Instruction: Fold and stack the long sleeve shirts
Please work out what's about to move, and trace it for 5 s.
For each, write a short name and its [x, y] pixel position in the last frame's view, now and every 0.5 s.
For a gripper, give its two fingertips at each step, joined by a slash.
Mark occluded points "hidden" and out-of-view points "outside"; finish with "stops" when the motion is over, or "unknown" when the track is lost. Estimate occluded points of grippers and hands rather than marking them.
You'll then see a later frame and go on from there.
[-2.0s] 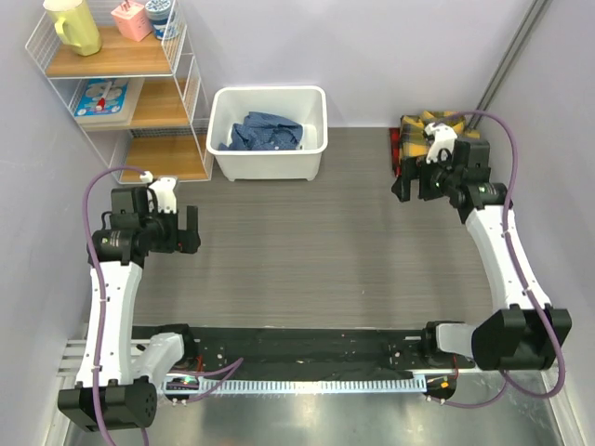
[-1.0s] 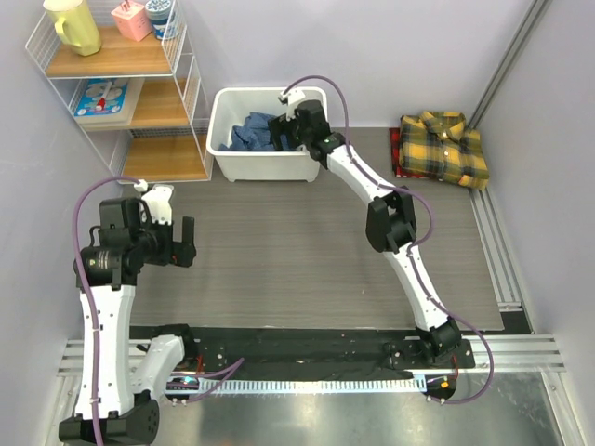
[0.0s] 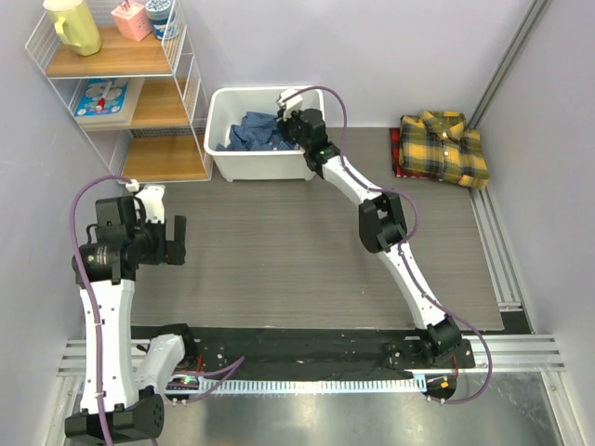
blue checked long sleeve shirt: [262, 134] [271, 120] [303, 87] [331, 97] [323, 80] [337, 80] [335, 126] [321, 242] [323, 271] [324, 279] [325, 270]
robot's left gripper: [146, 248]/[184, 251] [147, 248]/[185, 250] [171, 184]/[204, 186] [283, 155]/[303, 172] [308, 84]/[308, 84] [301, 17]/[301, 18] [317, 34]/[317, 35] [296, 211]/[301, 226] [249, 261]/[259, 292] [266, 252]/[276, 279] [256, 242]/[256, 243]
robot's right gripper: [274, 120]/[274, 120] [277, 85]/[277, 85] outside outside outside outside [408, 3]/[408, 3] [359, 168]/[369, 163] [349, 239]/[370, 223] [368, 259]/[385, 250] [380, 250]/[380, 250]

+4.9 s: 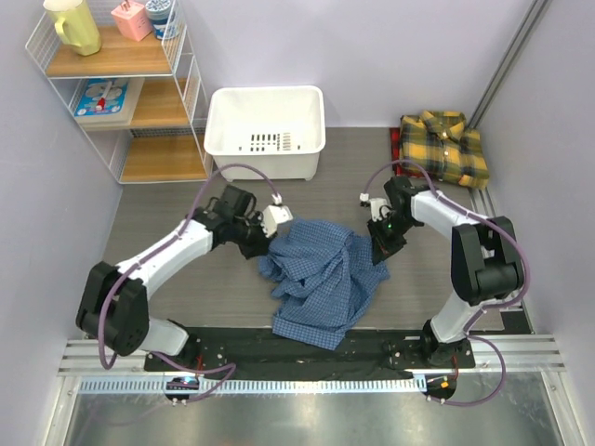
blue checked long sleeve shirt: [323, 278] [339, 229] [339, 229] [336, 228] [318, 227] [308, 227] [310, 226] [317, 224] [311, 227] stops
robot's left gripper: [266, 250]/[267, 253] [232, 245]/[236, 261] [280, 253]/[294, 281] [292, 260]/[294, 263] [224, 218]/[225, 218] [232, 218]/[251, 237] [259, 273]/[266, 297] [208, 222]/[208, 223] [280, 235]/[285, 258] [348, 272]/[347, 297] [358, 272]/[358, 282]
robot's right gripper: [376, 262]/[376, 262] [390, 166]/[396, 163] [380, 227]/[405, 228] [376, 261]/[387, 265] [401, 227]/[401, 227] [394, 221]/[415, 218] [363, 248]/[378, 242] [383, 248]/[393, 244] [375, 237]/[385, 233] [368, 237]/[376, 235] [367, 238]/[375, 237]

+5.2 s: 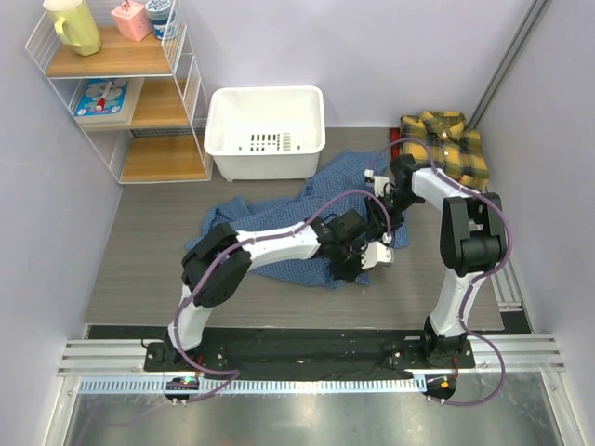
blue checked long sleeve shirt: [311, 227] [313, 234] [314, 237] [314, 237] [312, 233] [316, 235] [316, 234] [318, 227] [320, 220] [322, 215] [322, 214]
robot's left gripper: [354, 281]/[354, 281] [365, 254]/[365, 254] [378, 236]/[378, 237] [328, 163]/[328, 164] [328, 151]/[328, 151] [334, 168]/[335, 168] [278, 277]/[279, 301] [252, 292]/[252, 300] [250, 235]/[251, 235] [256, 222]/[265, 241] [287, 234]/[297, 257]
robot's right gripper: [368, 239]/[376, 237] [371, 240]/[379, 238] [378, 236]/[391, 232] [368, 239]/[386, 234] [340, 241]/[354, 235] [355, 231]/[355, 231] [385, 229]/[385, 229] [385, 226]/[385, 226] [383, 201]/[383, 201] [376, 191]/[376, 191] [376, 192]/[376, 192]

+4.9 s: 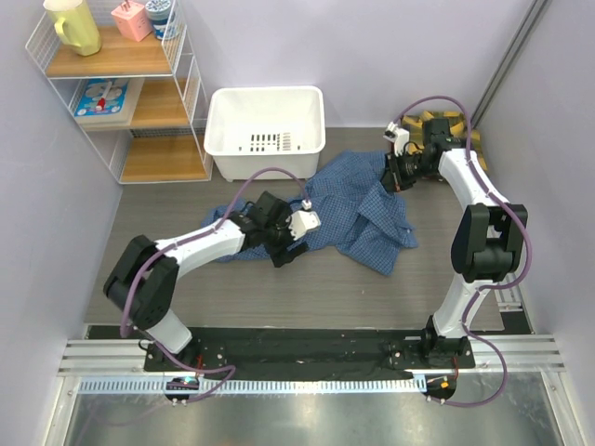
blue checked long sleeve shirt: [322, 215] [324, 213] [324, 214] [323, 214] [321, 215] [318, 216] [317, 216] [317, 219] [320, 231] [315, 246] [310, 255]
robot's left gripper: [282, 237]/[292, 260] [282, 227]/[288, 239] [267, 231]/[267, 231] [270, 237]/[270, 238] [263, 229]/[263, 229] [269, 224]/[275, 231] [269, 226]/[273, 231] [248, 216]/[248, 216] [211, 249]/[211, 253] [210, 254]/[217, 274] [222, 264]/[231, 275]
robot's right gripper: [376, 192]/[376, 192] [376, 195]/[376, 195] [377, 196]/[378, 196] [378, 198]/[378, 198] [369, 205]/[369, 205] [367, 206]/[367, 206] [367, 207]/[367, 206] [373, 198]/[373, 198] [367, 287]/[365, 270] [379, 246]/[382, 239] [378, 260]/[380, 258]

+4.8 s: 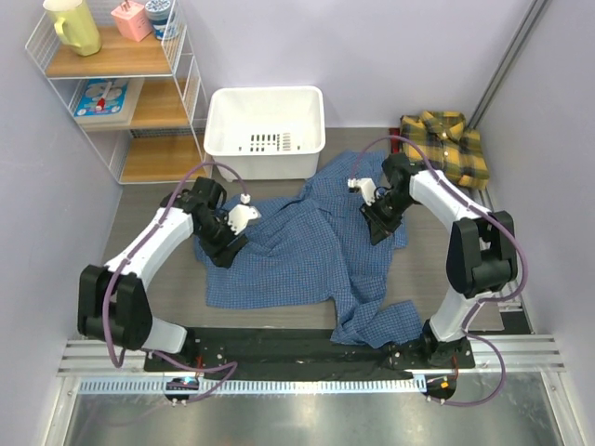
blue checked long sleeve shirt: [311, 254] [309, 255] [305, 259] [304, 264] [304, 267] [304, 267] [304, 267] [304, 267] [304, 267] [304, 266] [302, 260]
robot's left gripper: [221, 252]/[231, 266] [209, 272]/[218, 283] [206, 241]/[218, 257] [206, 257]/[219, 270] [202, 263]/[213, 278] [227, 208]/[240, 227] [229, 197]/[243, 215] [233, 206]/[243, 226] [242, 198]/[247, 220] [244, 203]/[241, 220] [223, 199]/[223, 200]
robot's right gripper: [372, 244]/[373, 243] [391, 269]/[392, 267] [386, 246]/[387, 243] [378, 260]/[380, 258] [381, 280]/[384, 274] [376, 189]/[388, 185] [369, 177]/[381, 175] [357, 167]/[370, 166] [355, 168]/[356, 167] [355, 165]/[355, 165] [364, 156]/[364, 156]

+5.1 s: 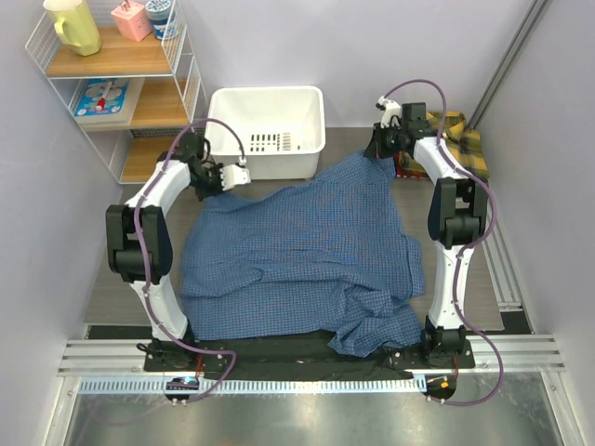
blue checked long sleeve shirt: [302, 259] [300, 251] [298, 248] [300, 257] [301, 272] stops
robot's left gripper: [218, 195]/[218, 195] [206, 172]/[207, 172] [206, 172]/[206, 173] [200, 190]/[200, 190] [199, 241]/[199, 241] [200, 245]/[204, 259] [204, 206]/[220, 230] [201, 201]/[220, 225] [185, 169]/[214, 189] [194, 151]/[224, 172] [258, 184]/[269, 222]
robot's right gripper: [365, 155]/[365, 155] [371, 146]/[371, 146] [373, 139]/[373, 139] [381, 158]/[381, 158] [382, 211]/[382, 211] [375, 234]/[387, 226] [368, 174]/[384, 168] [349, 184]/[364, 177] [344, 194]/[358, 186] [343, 189]/[343, 189] [324, 190]/[324, 190]

